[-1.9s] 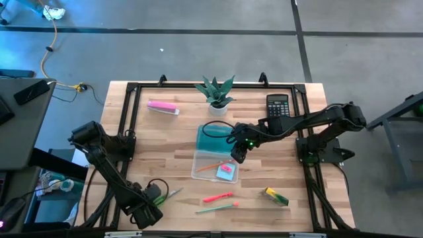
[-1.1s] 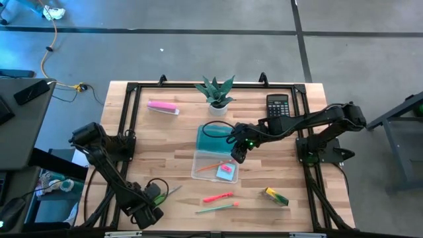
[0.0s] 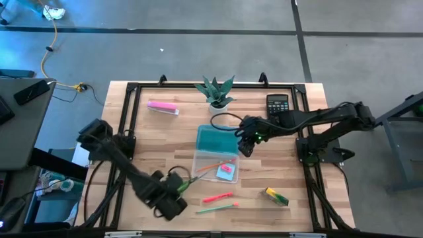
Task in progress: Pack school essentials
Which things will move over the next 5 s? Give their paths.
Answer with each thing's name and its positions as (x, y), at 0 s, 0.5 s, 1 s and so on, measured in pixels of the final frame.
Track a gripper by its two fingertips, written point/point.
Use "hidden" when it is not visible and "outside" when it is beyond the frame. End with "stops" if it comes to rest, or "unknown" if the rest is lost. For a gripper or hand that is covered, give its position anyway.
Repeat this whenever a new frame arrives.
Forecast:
green-handled scissors: (187, 184) (213, 164) (214, 165) (214, 166) (213, 166) stops
robot's left gripper: (176, 190)/(178, 192) (203, 170)/(205, 173) (202, 169)/(204, 172) (201, 169)/(202, 172) (200, 167)/(203, 173) (202, 165)/(204, 170) (202, 168)/(204, 172) (201, 165)/(203, 169) (200, 168)/(202, 173) (201, 167)/(203, 172) (201, 161)/(202, 166)

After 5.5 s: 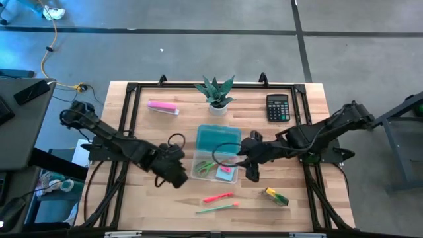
mint green pencil with pink eraser: (218, 208) (218, 208) (218, 208) (218, 208) (218, 208) (218, 208) (218, 210) (219, 212) (216, 213) (207, 210) (203, 197)
robot's left gripper: (182, 164)/(185, 168) (179, 171)/(181, 175) (177, 174)/(179, 178) (177, 176)/(179, 180) (177, 176)/(179, 181) (177, 177)/(179, 181) (175, 175)/(176, 180) (172, 172)/(173, 177) (173, 160)/(174, 165) (173, 152)/(174, 156) (168, 149)/(170, 154)
robot's right gripper: (236, 164)/(237, 155) (233, 182)/(232, 172) (237, 206)/(235, 197) (236, 212)/(234, 203) (236, 209)/(234, 200) (236, 207)/(235, 203) (236, 207)/(236, 206) (237, 212)/(237, 211) (233, 220)/(234, 220) (223, 220)/(224, 219) (216, 208)/(217, 207)

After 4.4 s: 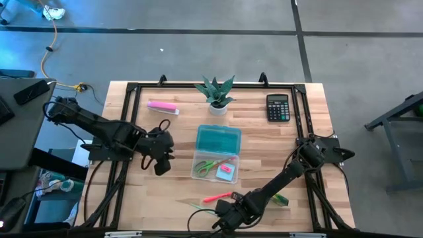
mint green pencil with pink eraser: (209, 212) (202, 202) (206, 184) (209, 174) (211, 168) stops
robot's left gripper: (173, 152)/(174, 157) (170, 150)/(171, 155) (167, 147)/(168, 152) (166, 147)/(167, 151) (166, 146)/(168, 151) (167, 145)/(168, 149) (167, 145)/(168, 149) (167, 144)/(168, 149) (167, 146)/(169, 151) (169, 149)/(172, 155) (178, 161)/(180, 170)
robot's right gripper: (225, 220)/(226, 220) (217, 214)/(217, 213) (221, 189)/(221, 189) (227, 178)/(227, 177) (234, 172)/(234, 171) (231, 172)/(231, 171) (230, 173)/(231, 172) (229, 173)/(231, 170) (228, 170)/(231, 165) (227, 163)/(232, 158) (229, 166)/(234, 161)

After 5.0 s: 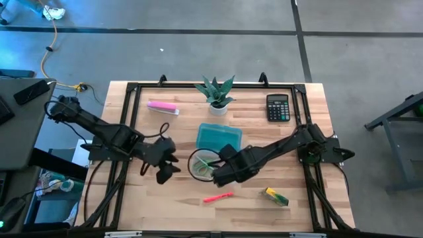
pink pen: (217, 197) (217, 197) (217, 197) (217, 197) (217, 197) (217, 197) (217, 197) (217, 197) (217, 195) (217, 194) (216, 182)
robot's left gripper: (178, 161)/(180, 170) (186, 176)/(185, 185) (189, 171)/(190, 179) (197, 174)/(198, 183) (203, 188)/(206, 198) (205, 194)/(208, 203) (206, 196)/(209, 205) (205, 195)/(207, 203) (206, 198)/(206, 200) (204, 201)/(205, 203) (202, 184)/(202, 186)
robot's right gripper: (229, 166)/(234, 161) (230, 161)/(236, 156) (236, 151)/(241, 146) (236, 144)/(240, 138) (237, 135)/(242, 130) (240, 128)/(245, 124) (240, 128)/(245, 124) (240, 128)/(245, 124) (240, 129)/(245, 124) (240, 131)/(245, 126) (240, 134)/(246, 129)

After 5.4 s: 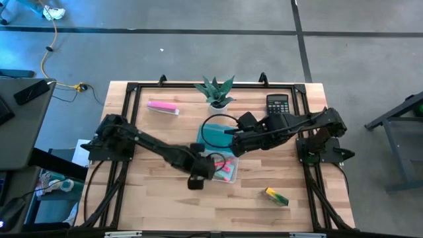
robot's left gripper: (203, 168)/(203, 170) (201, 160)/(201, 162) (202, 155)/(201, 160) (204, 154)/(204, 162) (213, 150)/(215, 157) (203, 154)/(205, 161) (189, 145)/(192, 152) stops
robot's right gripper: (240, 137)/(246, 133) (241, 141)/(247, 137) (242, 146)/(247, 140) (247, 145)/(250, 138) (270, 143)/(273, 137) (279, 157)/(283, 151) (274, 181)/(279, 172) (273, 198)/(277, 189) (273, 201)/(278, 191) (276, 199)/(278, 196) (275, 198)/(276, 195)

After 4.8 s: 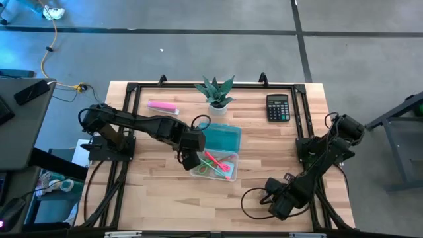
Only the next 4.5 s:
yellow and green crayon box: hidden hidden (249, 178) (243, 163) (241, 149) (242, 138) (244, 126) (245, 120) stops
robot's left gripper: (189, 145)/(193, 153) (196, 143)/(199, 149) (207, 139)/(208, 144) (214, 139)/(217, 141) (227, 140)/(229, 138) (234, 132)/(234, 127) (237, 124)/(238, 118) (238, 128)/(238, 124) stops
robot's right gripper: (276, 198)/(277, 196) (268, 192)/(269, 190) (252, 183)/(252, 181) (250, 169)/(250, 167) (247, 146)/(247, 143) (250, 132)/(250, 130) (251, 125)/(251, 124) (248, 120)/(248, 118) stops

